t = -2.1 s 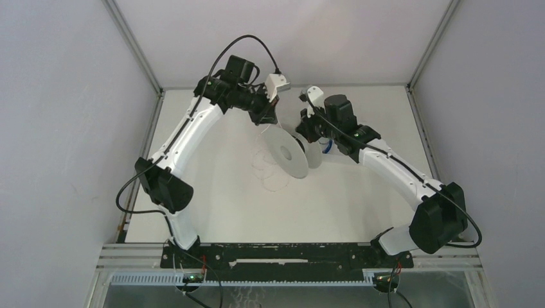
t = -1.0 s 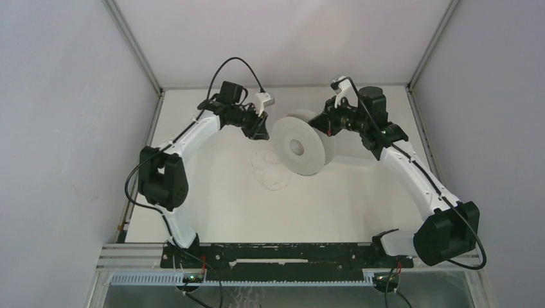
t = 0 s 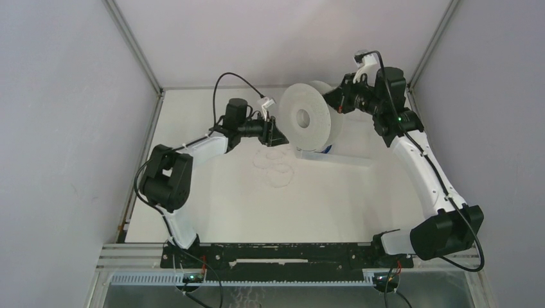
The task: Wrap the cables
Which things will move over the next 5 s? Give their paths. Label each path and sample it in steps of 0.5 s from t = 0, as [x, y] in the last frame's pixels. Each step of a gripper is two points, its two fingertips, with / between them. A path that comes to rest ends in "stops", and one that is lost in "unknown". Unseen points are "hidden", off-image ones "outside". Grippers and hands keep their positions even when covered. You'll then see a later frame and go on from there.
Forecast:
white spool: [312, 117] [315, 111] [319, 107] [324, 103] [326, 102] [330, 101] [327, 103] [326, 104] [330, 102] [329, 105] [321, 116]
thin white cable: [274, 164] [276, 166] [279, 167] [282, 168] [283, 168] [281, 178] [276, 190] [273, 194] [275, 195] [274, 200] [275, 189]
robot's left gripper: [285, 137]/[289, 141] [283, 145]/[287, 151] [290, 159]/[292, 170] [296, 163]/[298, 174] [295, 174]/[295, 174] [294, 194]/[294, 194] [285, 207]/[285, 207] [274, 193]/[274, 193] [279, 204]/[279, 204] [289, 210]/[289, 210] [294, 181]/[294, 181]
robot's right gripper: [323, 97]/[323, 97] [329, 92]/[329, 92] [333, 88]/[333, 88] [337, 85]/[337, 85] [341, 85]/[341, 85] [345, 83]/[345, 83] [340, 88]/[340, 88] [338, 88]/[338, 88] [347, 85]/[347, 85] [351, 84]/[351, 84] [330, 100]/[330, 100]

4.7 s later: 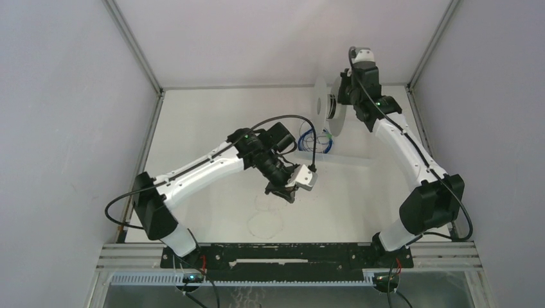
white spool: [329, 106] [313, 125] [308, 133] [304, 132] [299, 126] [302, 111] [311, 99] [318, 95] [318, 100] [316, 106] [314, 109]
thin white cable: [274, 203] [275, 176] [266, 158] [259, 146] [257, 143] [254, 147] [257, 151] [267, 164] [278, 179] [288, 188] [290, 187]
robot's left gripper: [293, 202]/[293, 202] [293, 157]/[293, 157] [274, 116]/[274, 116] [261, 91]/[261, 91] [257, 90]/[257, 90] [265, 115]/[265, 115] [281, 133]/[281, 133] [297, 147]/[297, 147] [303, 145]/[303, 145] [307, 144]/[307, 144] [307, 140]/[307, 140]
robot's right gripper: [341, 91]/[341, 91] [319, 107]/[319, 107] [311, 116]/[311, 116] [306, 116]/[306, 116] [304, 108]/[304, 108] [313, 89]/[313, 89] [324, 82]/[324, 82] [334, 81]/[334, 81] [332, 90]/[332, 90] [331, 93]/[331, 93] [327, 98]/[327, 98]

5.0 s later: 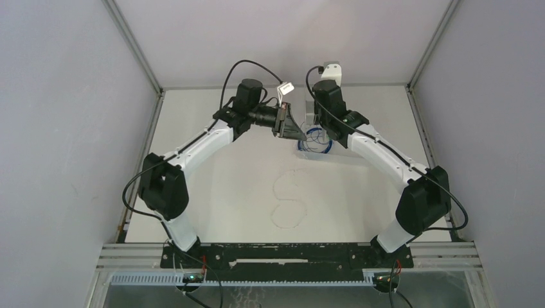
white spool: [313, 109] [312, 110] [311, 112] [309, 119] [305, 125] [301, 126] [301, 115] [303, 113] [306, 110] [309, 108] [320, 99]
thin white cable: [290, 187] [287, 177] [283, 166] [286, 159] [287, 158] [284, 158] [287, 163] [288, 163] [288, 163] stops
robot's left gripper: [307, 139]/[307, 139] [304, 125]/[304, 125] [297, 109]/[297, 109] [293, 96]/[293, 96] [282, 93]/[282, 93] [276, 103]/[276, 103] [276, 130]/[279, 130] [269, 131]/[275, 134] [265, 132]/[273, 135] [271, 141]/[271, 141] [272, 164]/[272, 164]
robot's right gripper: [326, 98]/[326, 98] [324, 97]/[324, 97] [323, 96]/[323, 96] [315, 104]/[315, 104] [305, 111]/[305, 111] [308, 108]/[308, 108] [313, 95]/[313, 95] [317, 91]/[317, 91] [317, 91]/[317, 91] [320, 90]/[320, 90] [334, 82]/[334, 82]

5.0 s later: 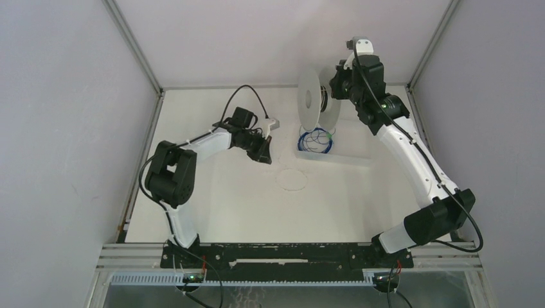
white spool: [319, 99] [324, 100] [319, 109] [312, 121] [308, 127] [304, 129] [303, 130] [303, 130] [303, 132] stops
thin white cable: [290, 166] [295, 171] [291, 171] [287, 164] [280, 158] [270, 154] [260, 150] stops
robot's left gripper: [271, 162]/[271, 162] [286, 173]/[286, 173] [297, 142]/[297, 142] [285, 112]/[285, 112] [278, 106]/[278, 106] [271, 105]/[271, 105] [265, 105]/[266, 106] [265, 108]/[267, 111] [263, 104]/[268, 108] [264, 105]/[270, 113] [263, 104]/[272, 113]
robot's right gripper: [334, 82]/[334, 82] [339, 86]/[339, 86] [331, 97]/[331, 97] [318, 106]/[318, 106] [309, 110]/[309, 110] [304, 113]/[304, 113] [308, 111]/[308, 111] [309, 111]/[309, 111] [309, 114]/[309, 114] stops

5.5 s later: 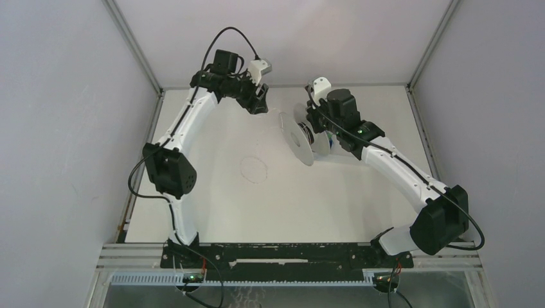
white spool: [305, 134] [305, 134] [306, 134] [309, 133] [312, 131] [318, 127] [328, 110] [340, 91] [349, 86] [342, 88] [328, 96]
thin white cable: [260, 150] [259, 149] [258, 147] [261, 147] [257, 141] [245, 123] [244, 129] [250, 143] [263, 155] [267, 165] [272, 168]
robot's left gripper: [259, 101]/[268, 110] [257, 95]/[267, 106] [241, 107]/[250, 116] [259, 136]/[267, 140] [262, 137]/[262, 137] [220, 105]/[220, 105] [221, 125]/[221, 125] [230, 150]/[230, 150] [244, 168]/[244, 168] [257, 178]/[257, 178] [273, 158]/[273, 158]
robot's right gripper: [308, 117]/[308, 117] [308, 117]/[308, 117] [310, 116]/[310, 116] [314, 115]/[314, 115] [316, 116]/[316, 116] [325, 109]/[325, 109] [338, 93]/[338, 93] [358, 74]/[358, 74] [369, 73]/[369, 73] [361, 75]/[361, 75] [342, 81]/[342, 81]

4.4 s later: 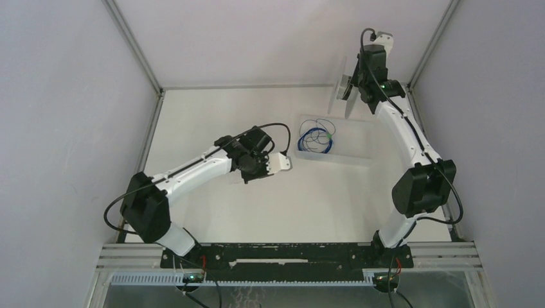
white spool: [344, 87] [329, 95] [312, 106] [303, 116] [294, 126] [293, 125] [298, 114] [308, 102] [312, 102] [316, 104] [313, 111]
thin white cable: [267, 165] [272, 168] [276, 154] [265, 130] [254, 107] [249, 110] [247, 132] [253, 141] [269, 151] [284, 162] [287, 166]
robot's left gripper: [255, 177]/[255, 177] [271, 160]/[271, 160] [280, 134]/[280, 134] [265, 98]/[265, 98] [249, 80]/[249, 80] [235, 86]/[235, 86] [242, 117]/[242, 117] [259, 130]/[259, 130] [283, 143]/[283, 143] [299, 152]/[299, 152] [303, 147]/[303, 147]
robot's right gripper: [362, 75]/[362, 75] [345, 79]/[345, 79] [318, 91]/[318, 91] [302, 112]/[302, 112] [296, 113]/[296, 113] [297, 110]/[297, 110] [307, 98]/[307, 98] [320, 88]/[320, 88] [328, 89]/[328, 89] [332, 91]/[332, 91] [326, 97]/[326, 97]

